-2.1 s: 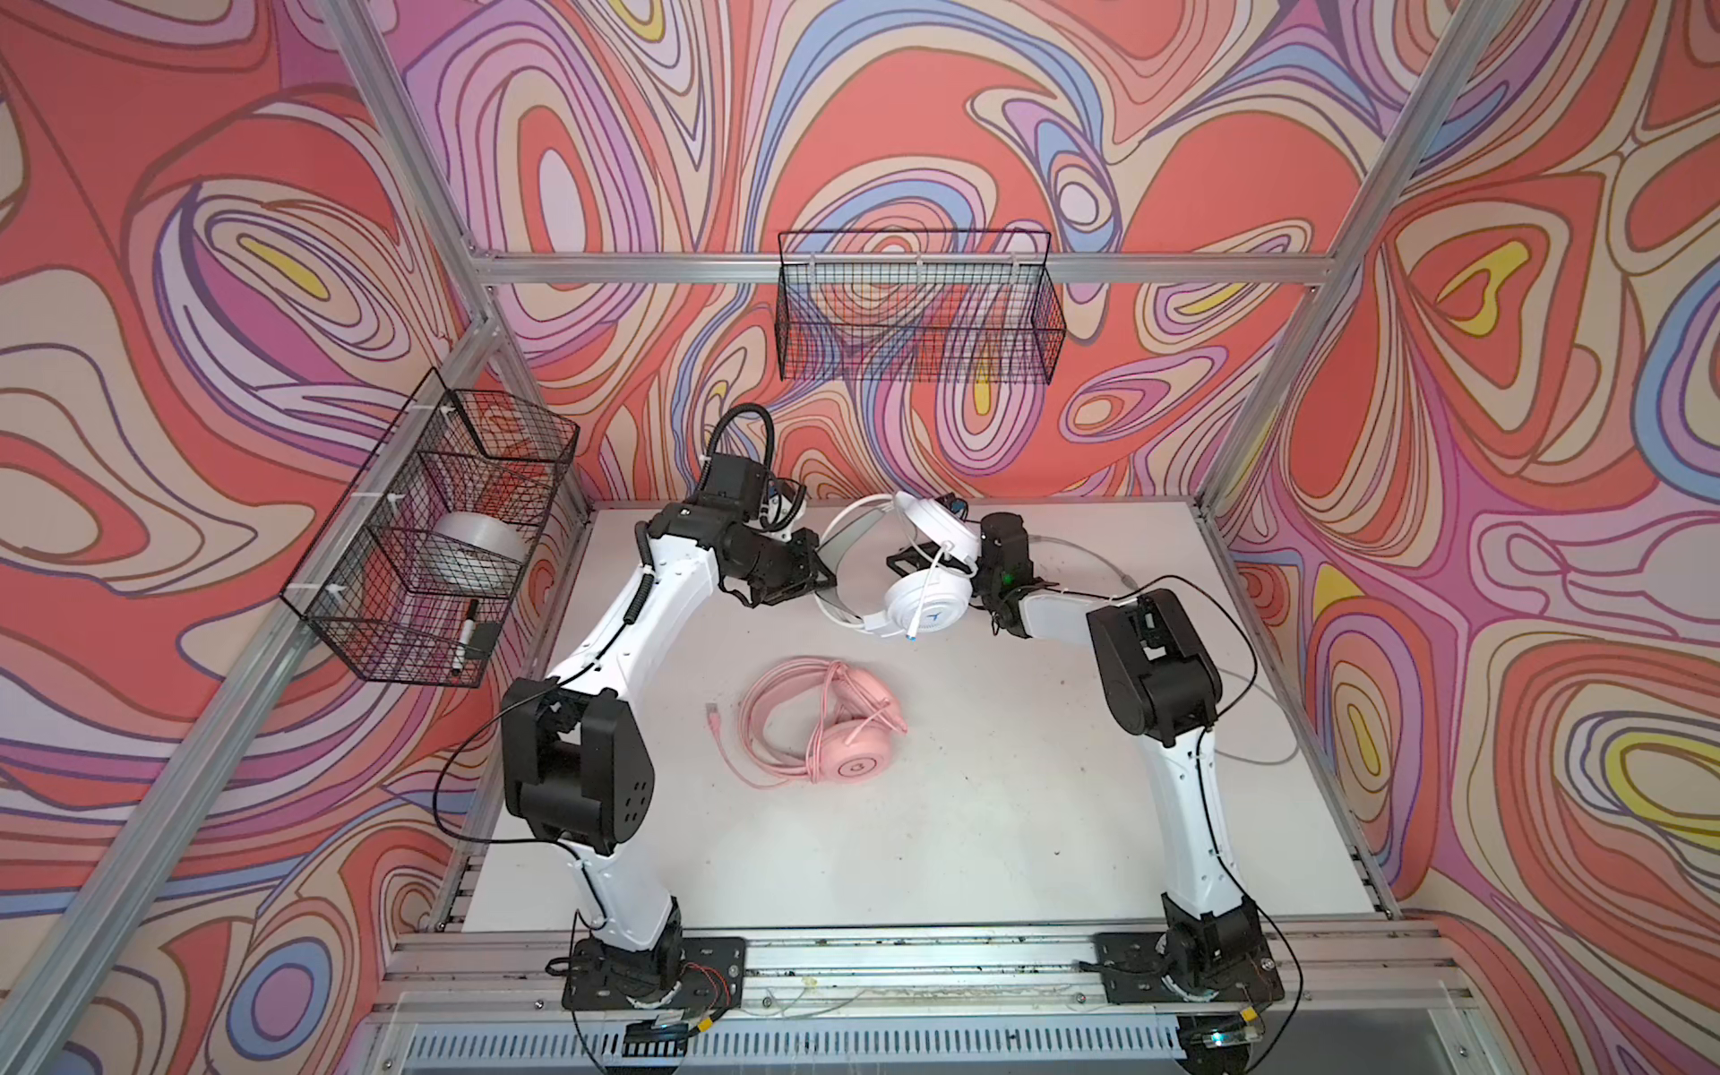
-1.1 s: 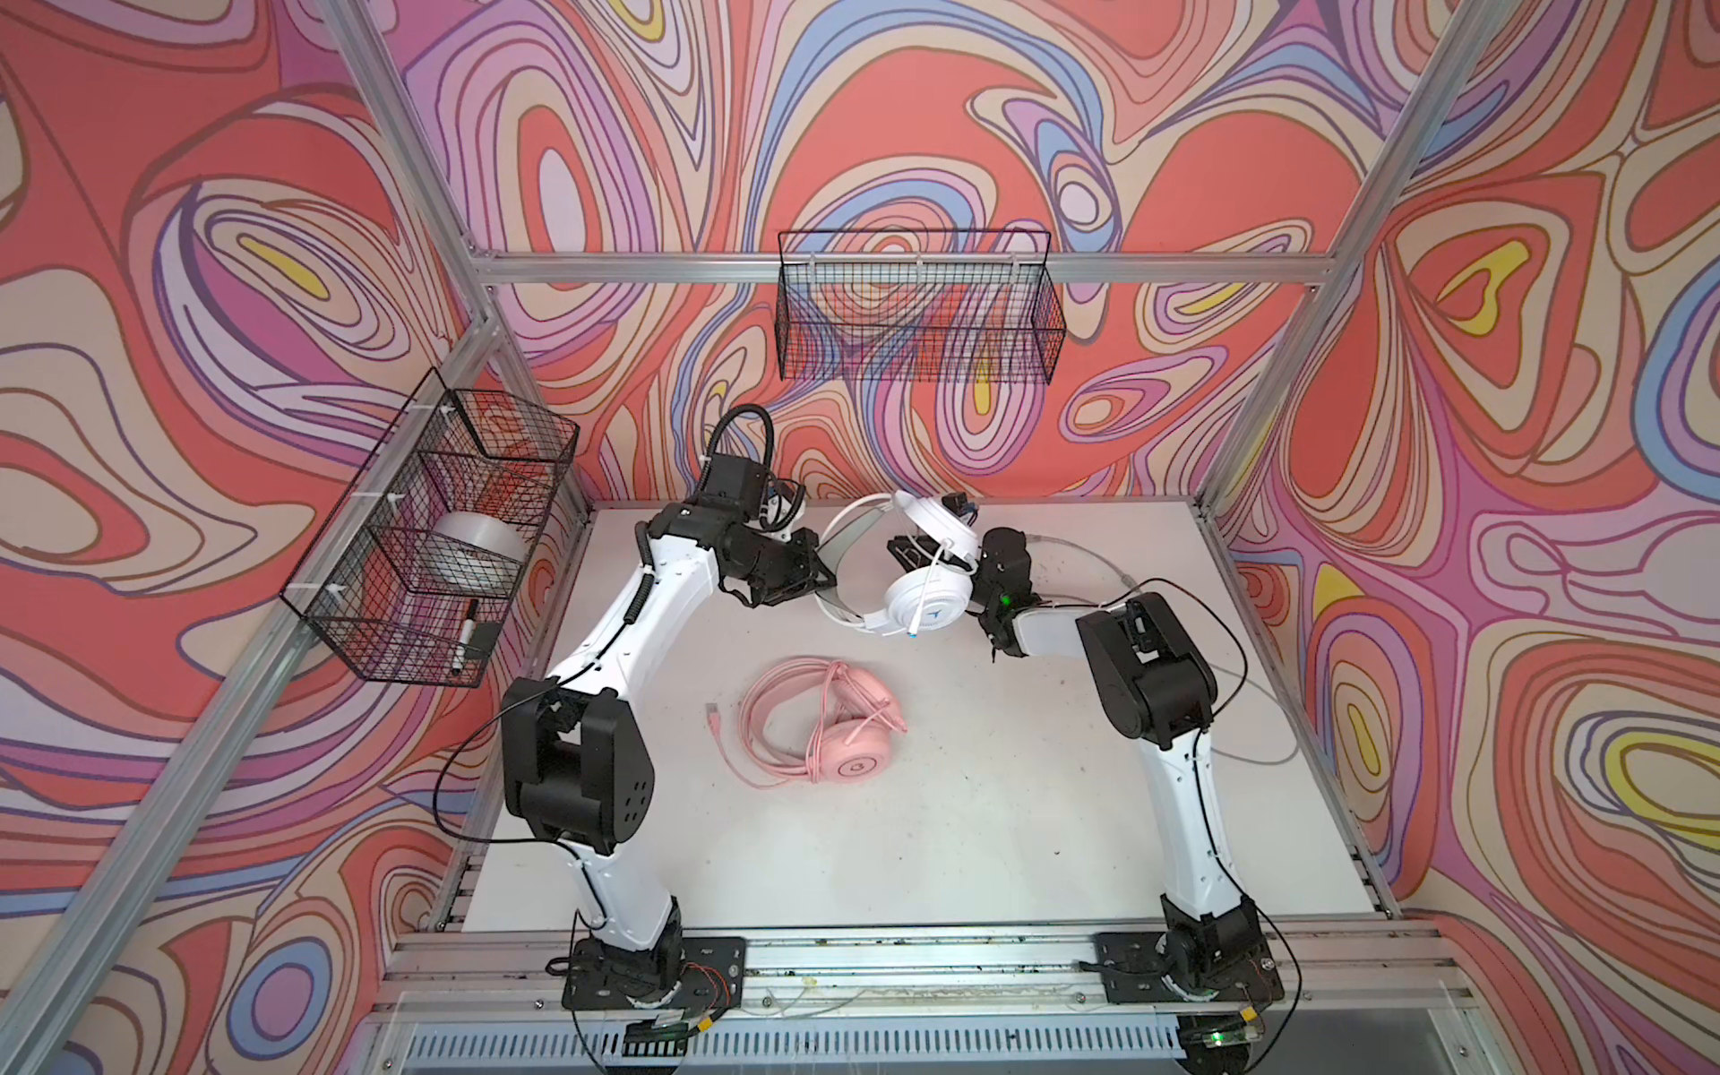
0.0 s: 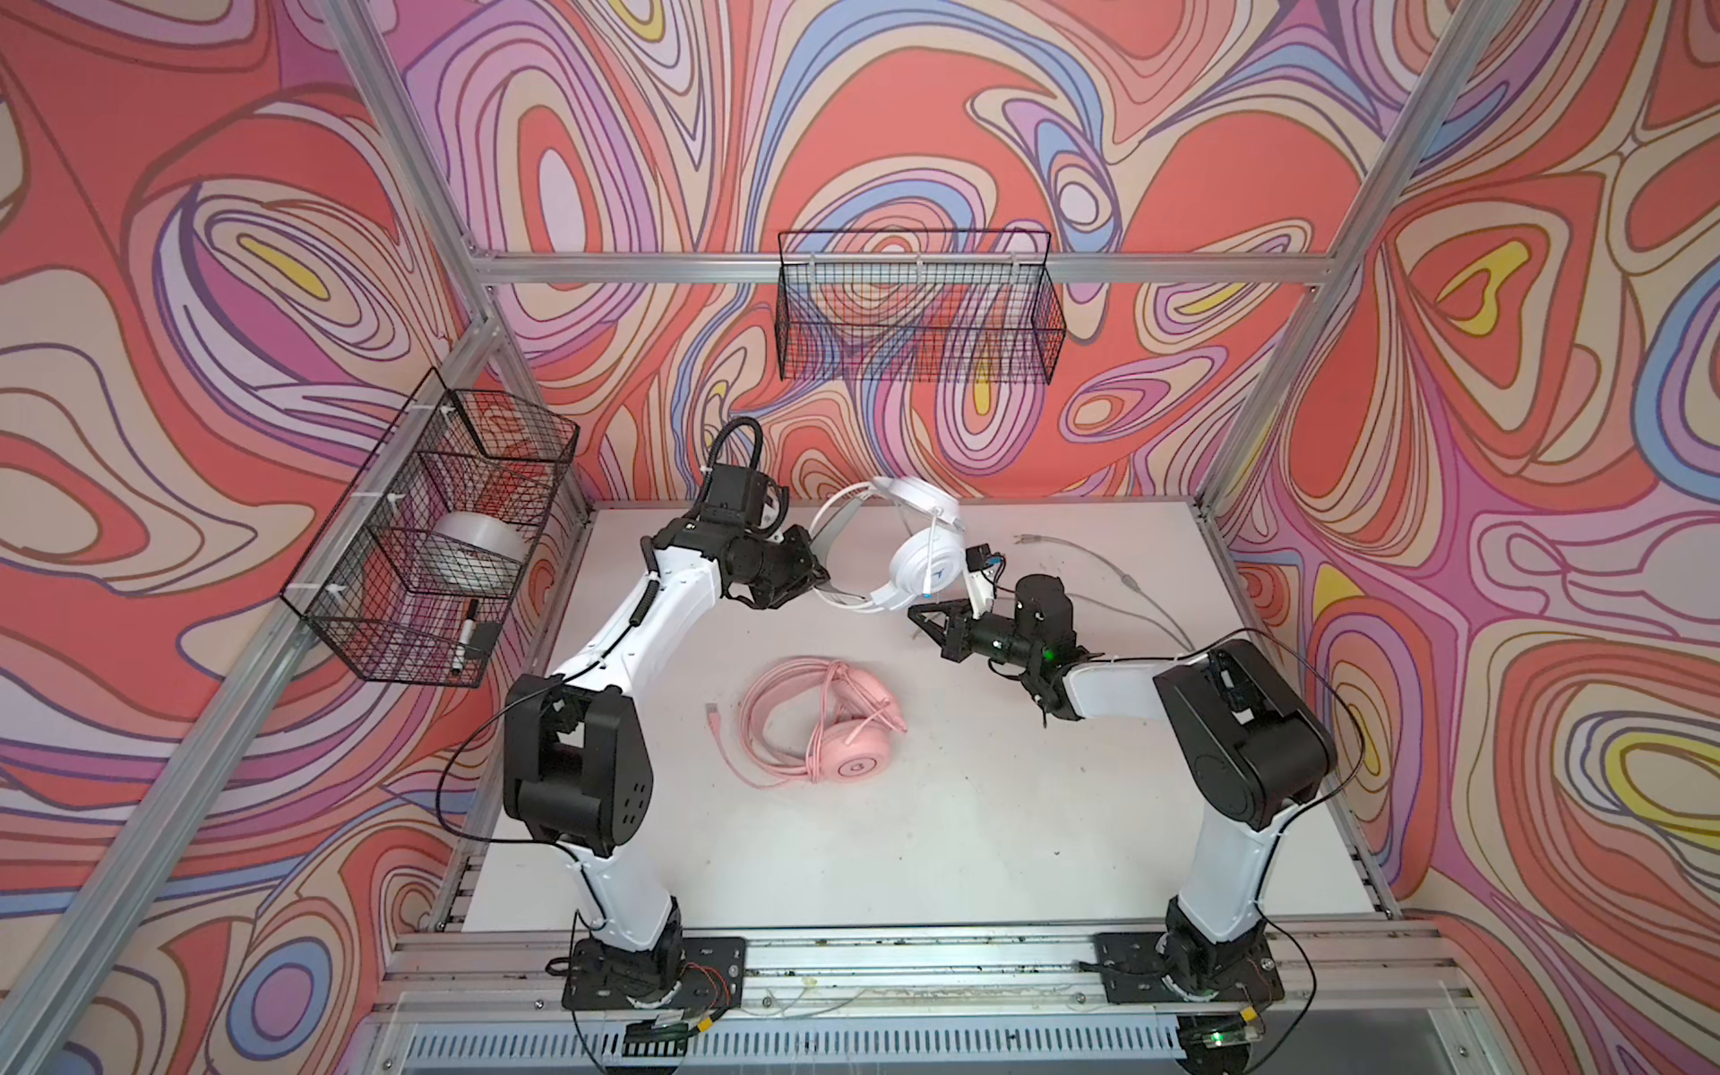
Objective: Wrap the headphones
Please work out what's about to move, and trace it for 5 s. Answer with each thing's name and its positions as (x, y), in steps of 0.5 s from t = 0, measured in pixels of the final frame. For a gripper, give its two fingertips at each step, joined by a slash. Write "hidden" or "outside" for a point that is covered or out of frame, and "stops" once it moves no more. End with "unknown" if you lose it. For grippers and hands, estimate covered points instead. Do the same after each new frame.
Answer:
robot's right gripper: (910, 611)/(911, 611) (905, 637)/(906, 637) (927, 646)/(938, 645) (967, 579)/(980, 579) (973, 573)/(987, 573) (981, 583)/(994, 583) (1005, 638)/(1019, 637) (1027, 688)/(1047, 684) (1024, 678)/(1043, 655) (1009, 688)/(1022, 669) (1009, 691)/(1017, 680)

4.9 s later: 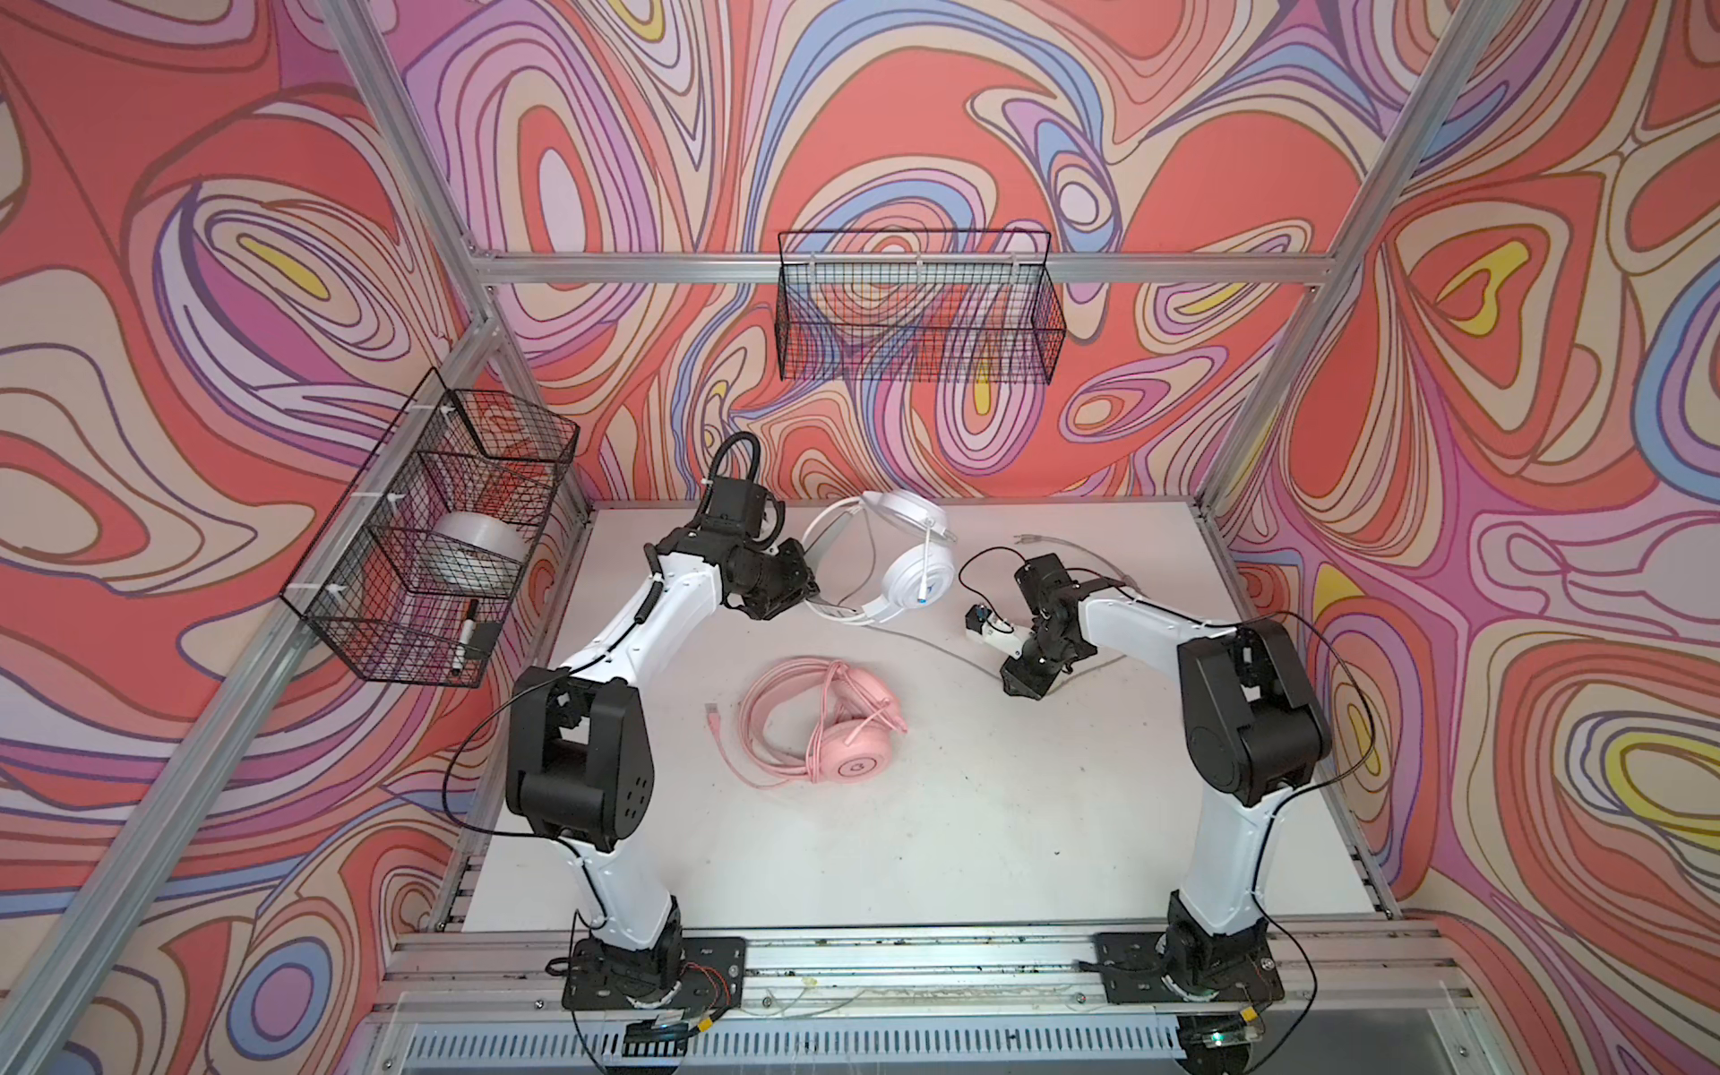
white headphones with cable: (884, 556) (882, 556) (881, 552) (892, 547) (901, 566) (913, 581) (925, 596) (935, 603) stops
robot's left gripper: (814, 592)/(817, 589) (812, 591)/(815, 589) (810, 593)/(813, 591) (816, 568)/(819, 567) (824, 583)/(827, 582) (834, 596)/(838, 595) (850, 600)/(854, 600) (858, 603)/(861, 603) stops
robot's right gripper: (1008, 694)/(1017, 680) (1010, 690)/(1011, 689) (1010, 702)/(1011, 700) (1003, 668)/(1004, 666) (983, 637)/(983, 635) (972, 563)/(973, 562) (984, 512)/(986, 511) (982, 548)/(983, 547) (985, 592)/(995, 590) (990, 611)/(1011, 606) (1048, 586)/(1080, 578)

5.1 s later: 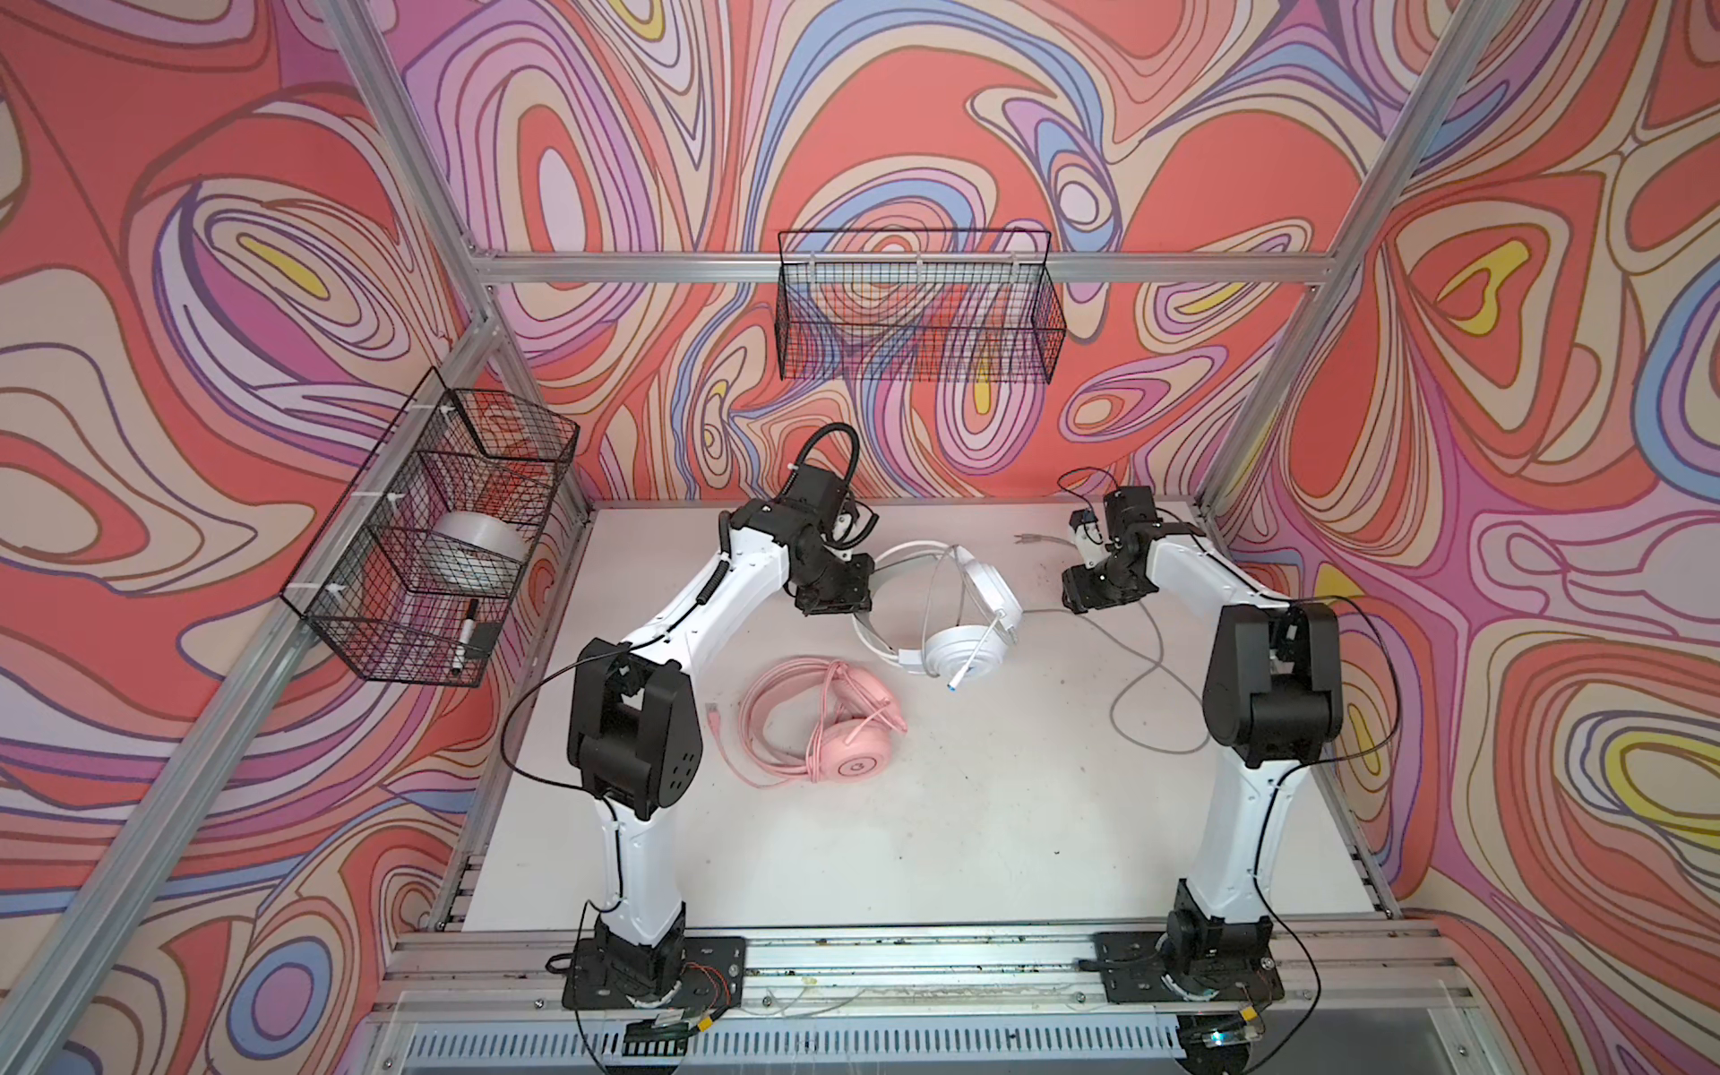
white headphones with cable: (946, 610) (946, 605) (946, 598) (941, 581) (931, 553) (922, 563) (916, 578) (916, 577) (915, 580) (915, 607) (925, 626)
robot's left gripper: (868, 608)/(872, 608) (868, 609)/(872, 608) (868, 609)/(872, 608) (865, 572)/(869, 571) (850, 566)/(853, 564) (845, 578)/(849, 577) (838, 592)/(842, 591) (844, 592)/(847, 591) (840, 596)/(843, 594) (838, 613)/(842, 613) (846, 616)/(849, 616)
robot's right gripper: (1066, 603)/(1098, 596) (1095, 638)/(1124, 633) (1106, 642)/(1108, 642) (1075, 653)/(1077, 653) (1019, 679)/(1021, 678) (1000, 657)/(1001, 656) (1004, 631)/(1005, 629) (1011, 681)/(1012, 679) (1007, 663)/(1007, 661) (971, 601)/(972, 599) (963, 580)/(964, 579)

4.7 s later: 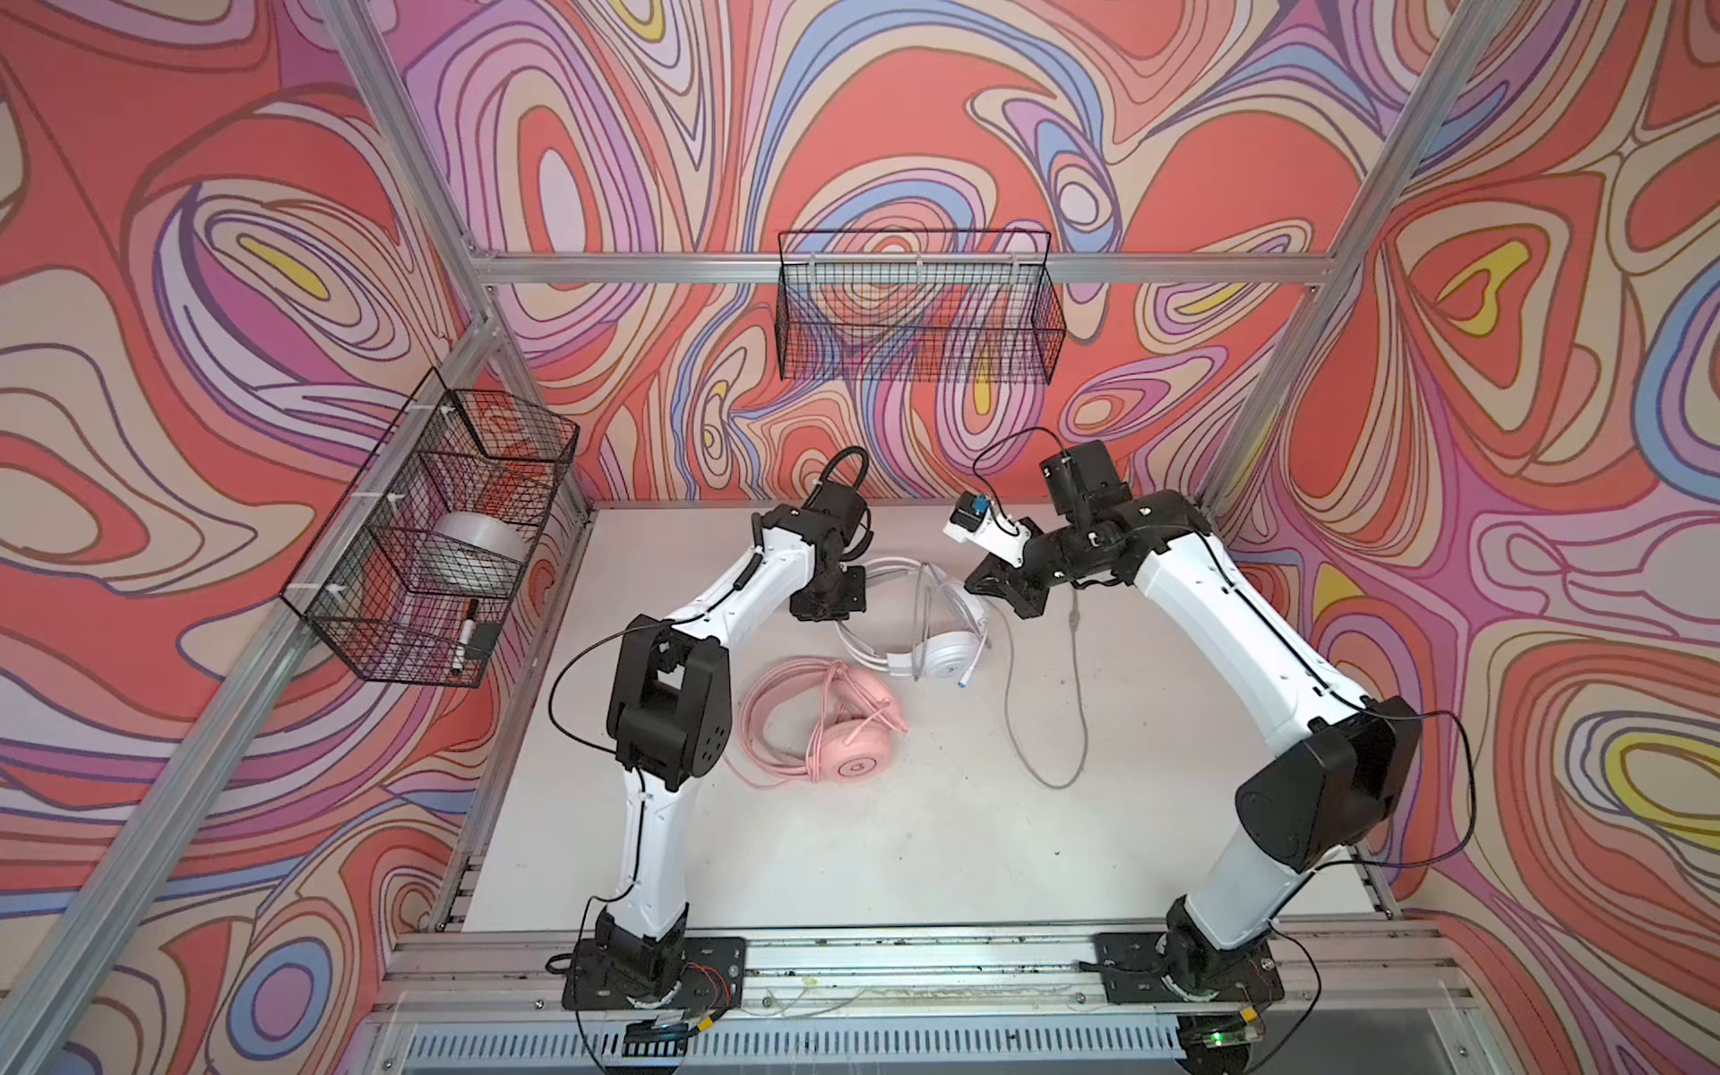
robot's right gripper: (968, 588)/(969, 587) (960, 573)/(961, 571) (966, 564)/(967, 563) (976, 560)/(984, 554) (1026, 581)/(1045, 574) (1056, 730)/(1075, 703) (1052, 746)/(1059, 714) (1053, 747)/(1054, 717) (1053, 736)/(1053, 734) (1044, 744)/(1044, 742) (1018, 740)/(1018, 738)

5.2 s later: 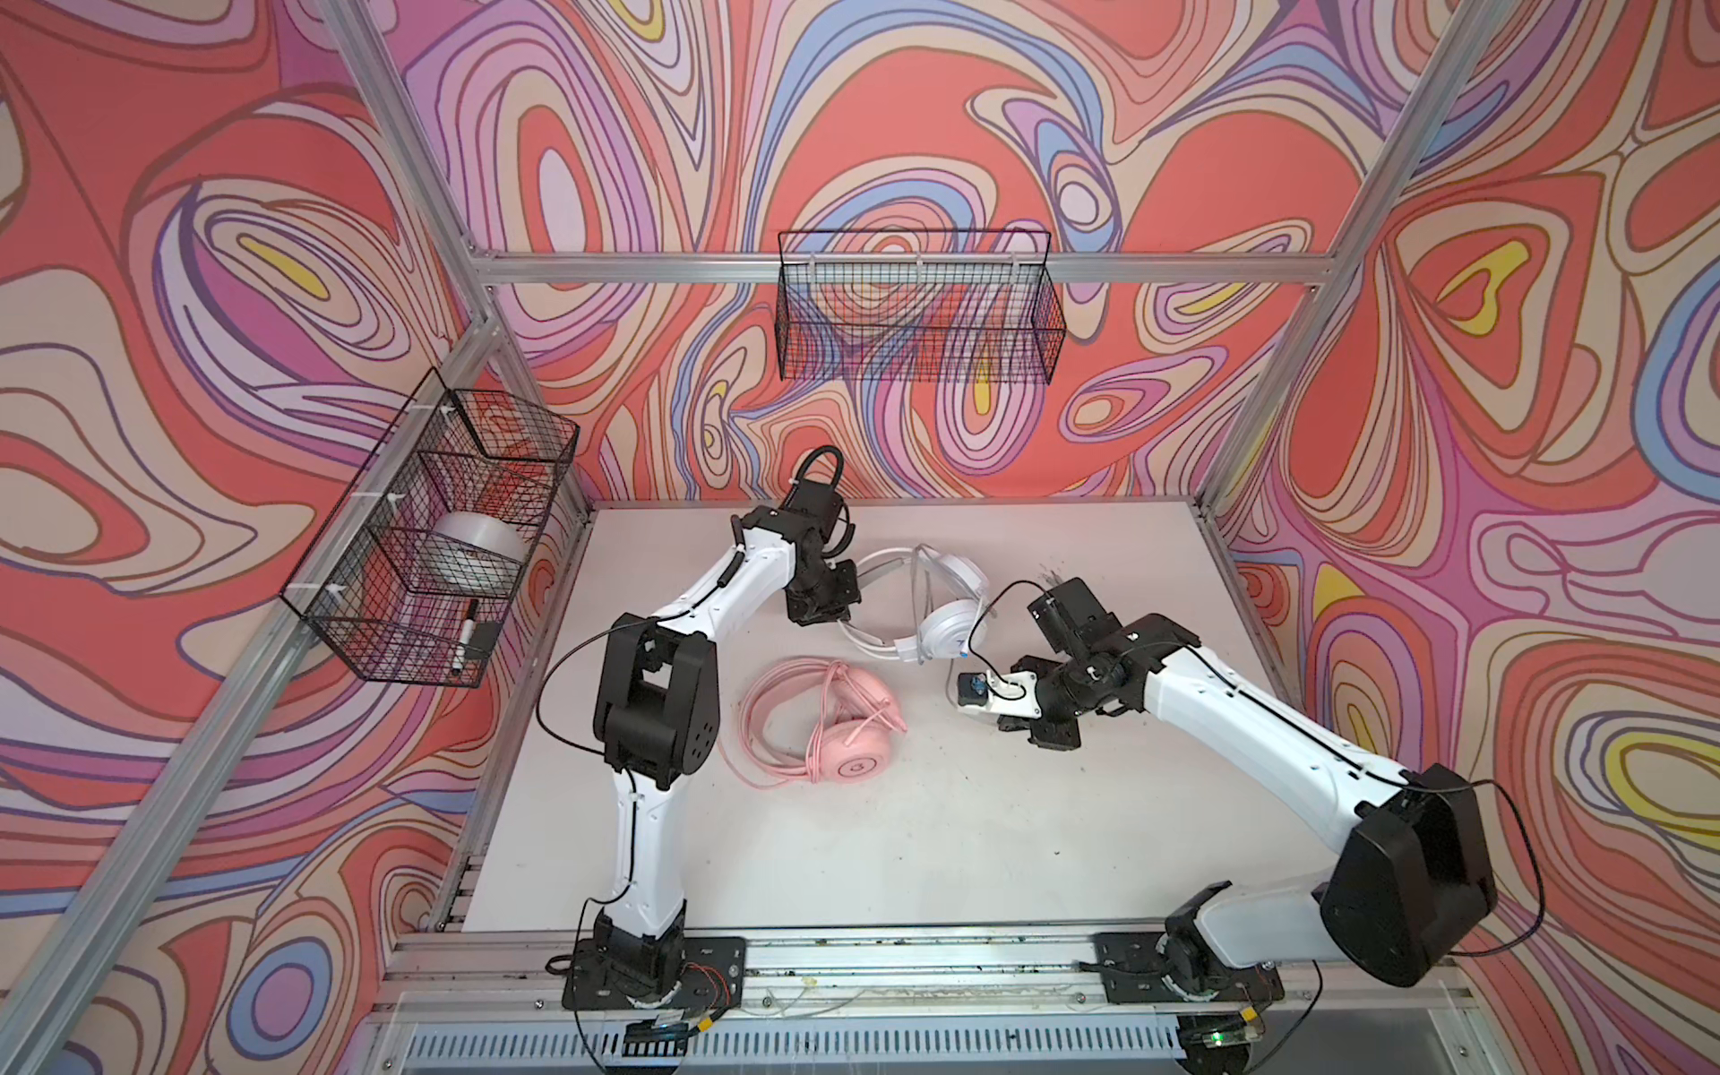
robot's right gripper: (1004, 728)/(1004, 726) (975, 713)/(975, 710) (950, 662)/(950, 660) (948, 609)/(949, 607) (956, 633)/(956, 631) (997, 651)/(997, 649) (1015, 680)/(1015, 677) (991, 715)/(991, 712) (958, 709)/(958, 707) (949, 685)/(949, 682) (951, 651)/(951, 649)

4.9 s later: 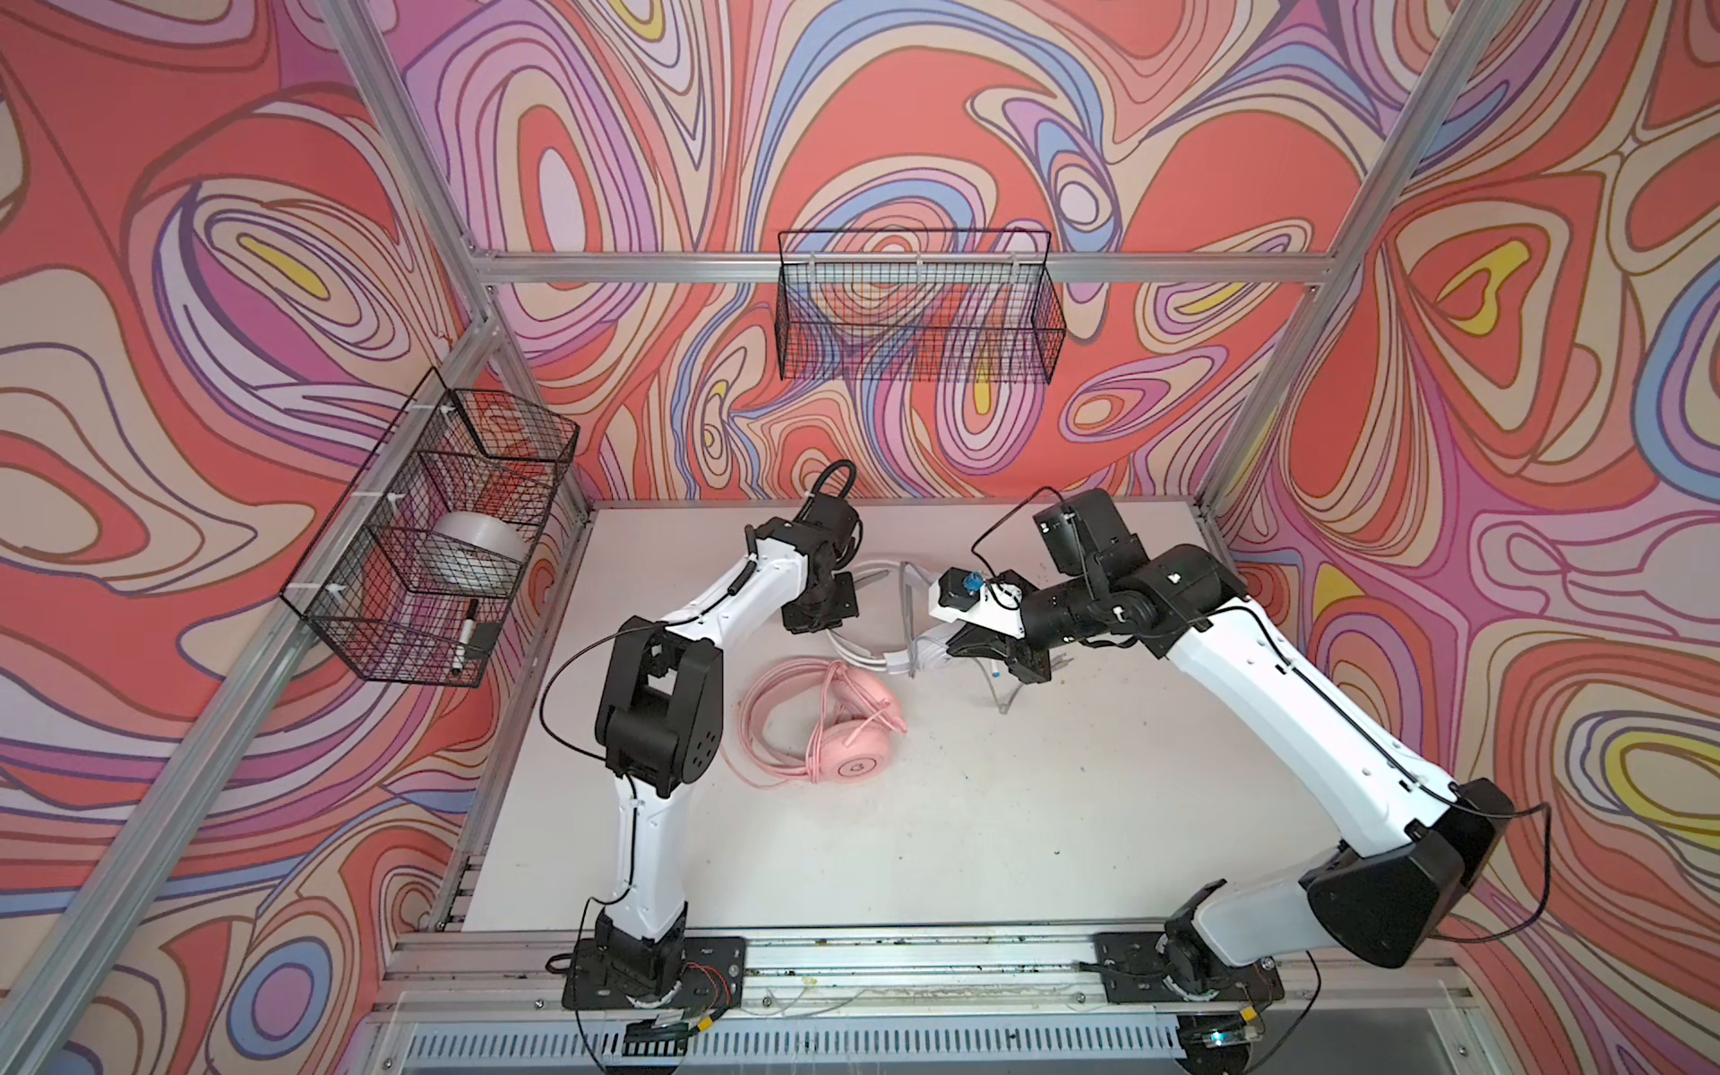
white headphones with cable: (906, 615) (906, 623) (908, 626) (918, 631) (930, 623) (936, 625) stops
robot's left gripper: (827, 625)/(831, 624) (829, 617)/(833, 617) (829, 616)/(833, 617) (843, 617)/(847, 617) (856, 610)/(859, 611) (861, 610)/(865, 611) stops
robot's right gripper: (951, 652)/(951, 650) (962, 618)/(962, 616) (977, 594)/(977, 592) (974, 547)/(974, 545) (964, 552)/(965, 551) (968, 570)/(969, 568) (1018, 560)/(1027, 556) (1088, 584)/(1118, 577) (1154, 619)/(1188, 617) (1160, 643)/(1186, 641) (1172, 644)/(1183, 643)

